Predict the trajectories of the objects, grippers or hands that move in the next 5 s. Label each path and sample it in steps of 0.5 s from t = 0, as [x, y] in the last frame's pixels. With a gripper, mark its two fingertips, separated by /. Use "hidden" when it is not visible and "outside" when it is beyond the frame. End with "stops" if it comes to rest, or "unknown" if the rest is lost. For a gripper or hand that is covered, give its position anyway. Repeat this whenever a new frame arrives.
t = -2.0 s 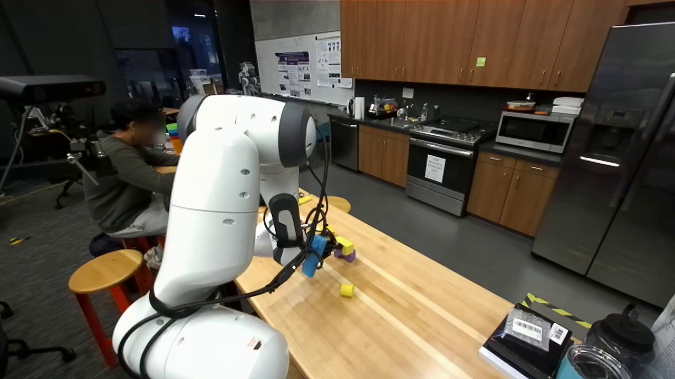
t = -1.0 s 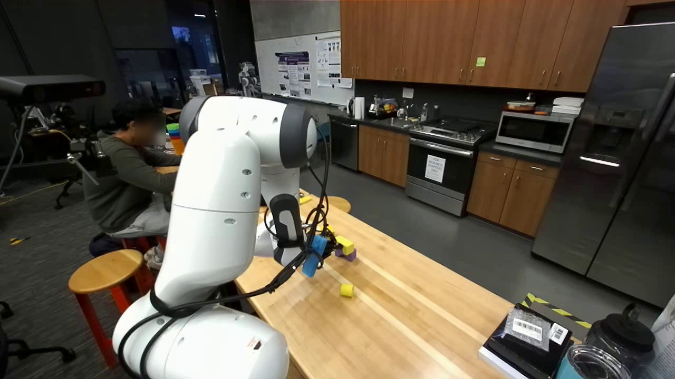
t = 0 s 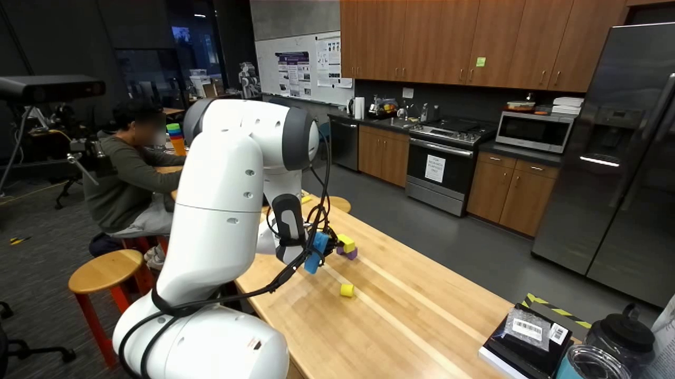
gripper: [343, 243]/[343, 243] [344, 243]/[344, 243] [343, 247]/[343, 248] [340, 246]/[340, 246] [336, 234]/[336, 234] [336, 232]/[335, 234] [338, 225]/[337, 230] [343, 218]/[338, 236] [343, 225]/[335, 248] [344, 223]/[337, 244] [347, 226]/[340, 245]

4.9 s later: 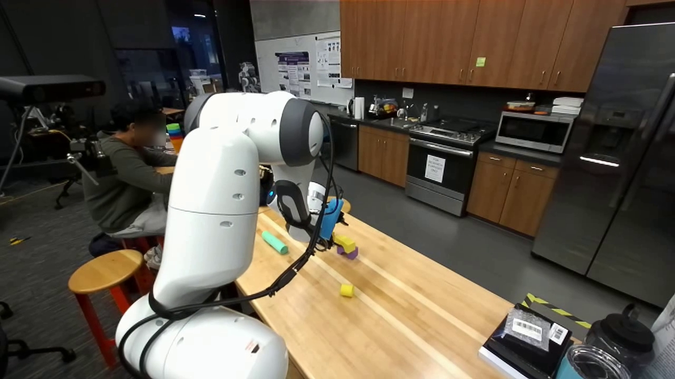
gripper: [347, 225]/[340, 244] [349, 233]/[346, 243] [348, 238]/[348, 238] [350, 235]/[348, 241] [353, 222]/[347, 239] [354, 219]/[347, 239] [356, 225]/[349, 243] [356, 231]/[354, 239] [356, 234]/[355, 235] [356, 231]/[354, 239] [356, 224]/[351, 242]

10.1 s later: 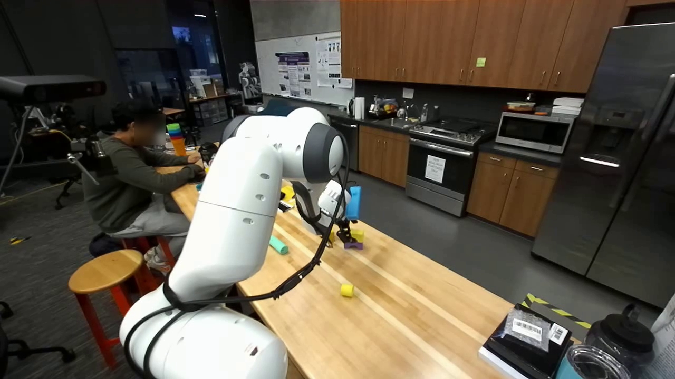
gripper: [356, 223]/[354, 241] [354, 216]/[352, 235] [338, 202]/[337, 221] [320, 207]/[319, 226] [319, 213]/[318, 232] [319, 216]/[318, 235] [323, 217]/[324, 236] [325, 219]/[327, 237] [321, 220]/[325, 237] [320, 222]/[325, 239] [324, 218]/[330, 235]

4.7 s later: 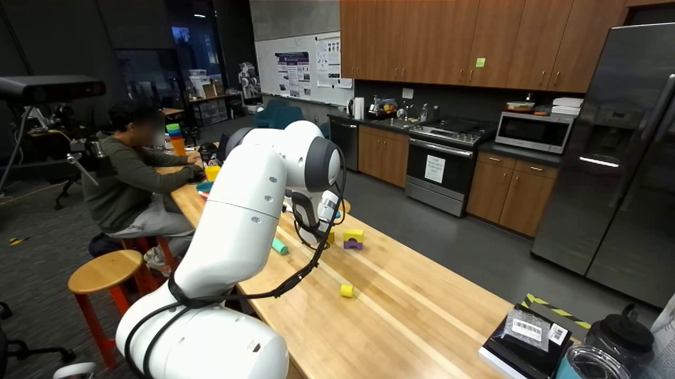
yellow cube: [327, 235] [327, 235] [327, 235] [328, 230] [330, 226] [335, 217] [342, 210] [346, 211] [349, 214] stops
gripper: [321, 220]/[327, 237] [326, 219]/[332, 235] [329, 227]/[333, 237] [330, 226]/[335, 236] [332, 217]/[336, 228] [336, 208]/[341, 219] [342, 204]/[346, 216] [347, 206]/[352, 218] [351, 210]/[355, 221] [351, 213]/[355, 225] [350, 215]/[354, 227]

